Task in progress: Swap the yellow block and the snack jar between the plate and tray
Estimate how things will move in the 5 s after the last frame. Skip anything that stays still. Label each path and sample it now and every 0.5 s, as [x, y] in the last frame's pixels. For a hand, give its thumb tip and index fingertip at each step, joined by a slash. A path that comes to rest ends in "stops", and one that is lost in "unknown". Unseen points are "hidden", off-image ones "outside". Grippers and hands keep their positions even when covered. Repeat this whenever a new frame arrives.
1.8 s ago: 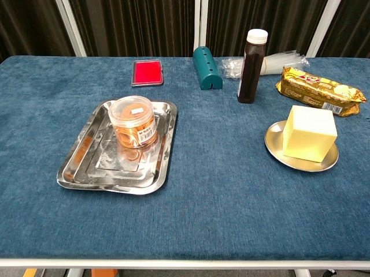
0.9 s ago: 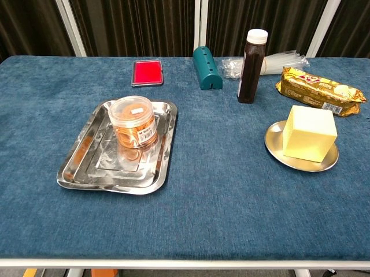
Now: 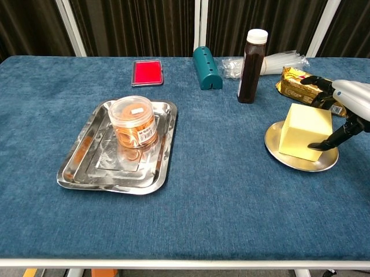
yellow block: [306, 132] [278, 100] [222, 129] [214, 141] [210, 147] stops
clear jar with orange contents: [133, 122] [133, 122] [133, 122] [133, 122] [133, 122] [133, 122] [133, 122] [133, 122] [140, 113] [180, 94] [213, 90]
left robot hand: outside outside outside outside outside [80, 117]/[107, 56] [103, 124]/[129, 69] [124, 134]/[152, 85] [137, 125]/[162, 88] [179, 104]/[203, 73] [213, 100]/[236, 70]
right robot hand: [309, 146]/[301, 82] [284, 116]/[274, 42] [228, 144]/[203, 74] [223, 159]/[195, 89] [268, 122]/[246, 40] outside outside outside outside outside outside

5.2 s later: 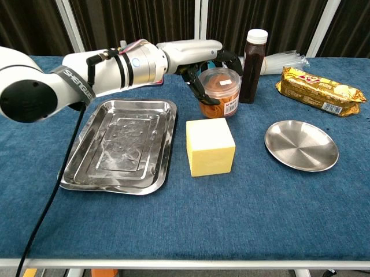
yellow block: [210, 147] [210, 147] [210, 147] [210, 147] [210, 147] [210, 147] [210, 147] [152, 126] [132, 125] stops
clear jar with orange contents: [219, 92] [211, 103] stops
left robot hand: [219, 103]/[241, 74] [208, 108]/[232, 75] [195, 103]/[223, 58] [176, 139]/[216, 81] [190, 163]/[228, 99] [205, 168]/[237, 109] [221, 156]/[240, 123] [161, 135]/[180, 103] [136, 131]/[156, 87] outside outside

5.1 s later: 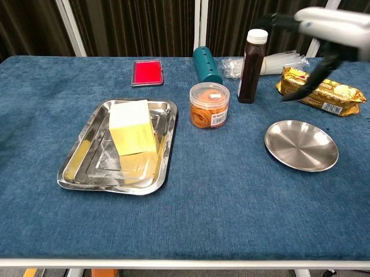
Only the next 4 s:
clear jar with orange contents: [209, 106] [209, 106] [209, 106] [212, 91] [269, 85] [318, 120] [306, 134] [304, 136] [304, 136]
right robot hand: [283, 99]/[252, 25] [237, 123]/[209, 72] [214, 129]/[188, 83] [214, 110]/[194, 69] [269, 110]/[246, 62] [317, 144]/[293, 101] [311, 153]/[286, 104] [339, 137]/[317, 68] outside

